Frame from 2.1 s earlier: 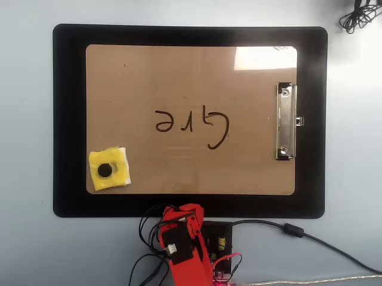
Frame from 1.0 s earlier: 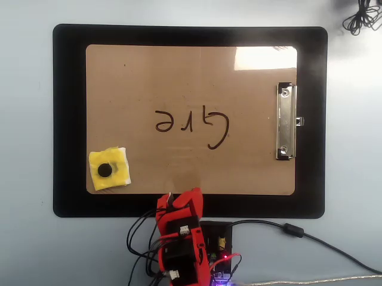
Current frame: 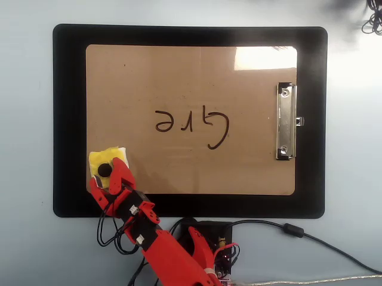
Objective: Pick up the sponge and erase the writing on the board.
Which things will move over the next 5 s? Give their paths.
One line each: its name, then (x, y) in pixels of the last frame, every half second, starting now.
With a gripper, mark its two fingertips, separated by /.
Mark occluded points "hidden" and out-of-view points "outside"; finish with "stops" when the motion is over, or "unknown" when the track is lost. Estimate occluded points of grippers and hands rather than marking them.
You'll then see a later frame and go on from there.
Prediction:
yellow sponge with black knob: (110, 169) (111, 168) (113, 168) (135, 167) (189, 166) (225, 153) (235, 123) (220, 156) (220, 136) (212, 153) (214, 160)
red robot gripper: (93, 177)/(116, 159) (96, 174)/(116, 158) (99, 171)/(116, 158) (123, 167)/(139, 158) (179, 159)/(196, 158) (216, 143)/(234, 147) (226, 114)/(244, 117) (211, 147)/(229, 151) (212, 127)/(230, 131) (205, 145)/(223, 149) (207, 152)/(224, 157)

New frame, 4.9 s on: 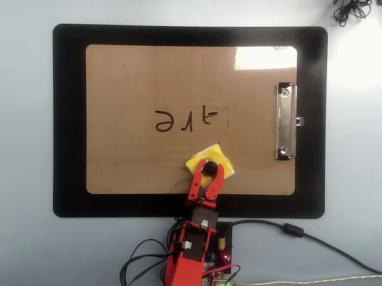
yellow sponge with black knob: (210, 167) (228, 132) (225, 135) (210, 142) (200, 134) (190, 123) (188, 145) (184, 122) (183, 137) (188, 139) (182, 134)
red robot gripper: (204, 160)/(220, 164) (222, 123)/(239, 129) (218, 126)/(235, 131) (202, 134)/(220, 137) (191, 127)/(209, 128) (181, 116)/(199, 116) (179, 137)/(197, 137) (174, 115)/(193, 114) (173, 130)/(192, 129) (179, 131)/(198, 132) (173, 126)/(191, 126)

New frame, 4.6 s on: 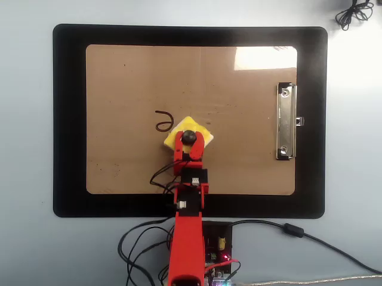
yellow sponge with black knob: (189, 139) (180, 132) (172, 125) (166, 125) (169, 150) (165, 150) (173, 151) (174, 134) (139, 142) (98, 168) (106, 171)
red robot gripper: (180, 132)/(199, 132) (171, 125)/(189, 124) (161, 118)/(180, 117) (155, 120)/(173, 117) (158, 146)/(176, 142) (154, 146)/(172, 142) (163, 146)/(181, 143) (164, 128)/(183, 126) (127, 139)/(144, 132) (83, 170)/(99, 155) (99, 175)/(121, 157)

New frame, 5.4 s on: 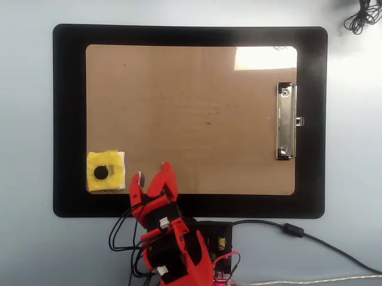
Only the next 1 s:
red robot gripper: (140, 172)/(165, 163) (159, 188)/(185, 182) (179, 204)/(205, 201)

